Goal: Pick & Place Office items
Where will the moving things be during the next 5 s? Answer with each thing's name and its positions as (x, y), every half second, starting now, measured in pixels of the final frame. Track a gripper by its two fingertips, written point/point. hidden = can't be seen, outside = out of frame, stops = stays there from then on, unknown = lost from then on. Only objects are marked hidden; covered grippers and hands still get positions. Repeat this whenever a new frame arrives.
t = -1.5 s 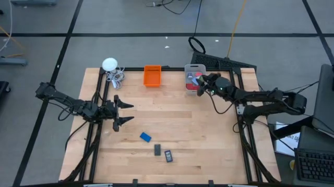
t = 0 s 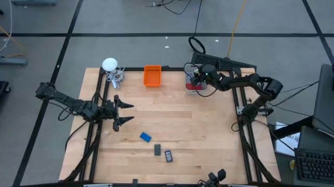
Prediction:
robot's left gripper: (134, 106)/(134, 117) (134, 106)/(134, 117) (134, 106)/(134, 117) (134, 106)/(134, 117) (133, 105)/(133, 115) (133, 103)/(133, 112) (135, 105)/(135, 114) (142, 116)/(141, 125) (150, 132)/(149, 143) (151, 136)/(149, 146) (148, 133)/(147, 142)
robot's right gripper: (193, 71)/(197, 70) (192, 72)/(197, 69) (180, 94)/(181, 89) (201, 133)/(196, 128) (214, 142)/(209, 136) (214, 135)/(210, 129) (206, 121)/(205, 115) (208, 111)/(207, 105) stops

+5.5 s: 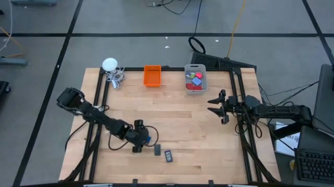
blue eraser: (146, 137) (146, 137) (146, 137) (149, 134) (152, 128) (148, 117) (144, 100) (140, 90) (142, 81) (144, 72) (146, 73)
robot's left gripper: (146, 133)/(146, 143) (146, 136)/(147, 141) (147, 135)/(148, 140) (153, 133)/(154, 139) (157, 128)/(157, 133) (150, 115)/(151, 120) (144, 97)/(147, 101) (140, 88)/(144, 90) (141, 84)/(145, 86) (145, 70)/(149, 71) (145, 72)/(149, 73)

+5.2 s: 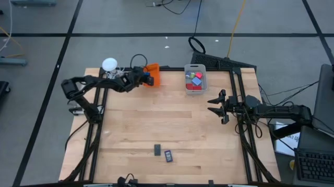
robot's left gripper: (146, 74)/(150, 75) (147, 73)/(151, 74) (149, 75)/(153, 76) (151, 77)/(155, 78) (141, 72)/(145, 74) (137, 77)/(141, 78) (140, 80)/(144, 81) (142, 77)/(147, 78) (150, 74)/(154, 76) stops

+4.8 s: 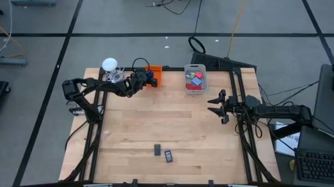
robot's left gripper: (149, 73)/(154, 74) (149, 73)/(154, 74) (159, 85)/(162, 88) (160, 137)/(159, 141) (163, 161)/(162, 165) (163, 158)/(161, 162) (143, 122)/(143, 126) (147, 129)/(147, 133) (156, 154)/(156, 156) (171, 146)/(171, 155) (170, 143)/(171, 152)

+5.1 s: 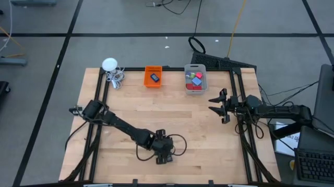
robot's left gripper: (169, 145)/(170, 154) (164, 135)/(165, 144) (156, 129)/(161, 136) (163, 127)/(163, 136) (169, 132)/(165, 140) (169, 131)/(165, 139) (172, 121)/(172, 130) (169, 127)/(168, 135) (168, 128)/(167, 136) (168, 130)/(167, 135) (175, 129)/(174, 134)

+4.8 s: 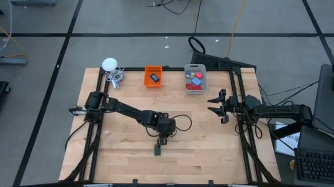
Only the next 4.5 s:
purple eraser: hidden (176, 131) (168, 121) (158, 114) (150, 102) (147, 90) (148, 81) (151, 74) stops
robot's left gripper: (170, 129)/(170, 134) (177, 129)/(177, 134) (174, 119)/(173, 125) (159, 113)/(160, 118) (150, 101)/(151, 105) (144, 85)/(147, 87) (149, 80)/(152, 82) (151, 77)/(155, 78) stops

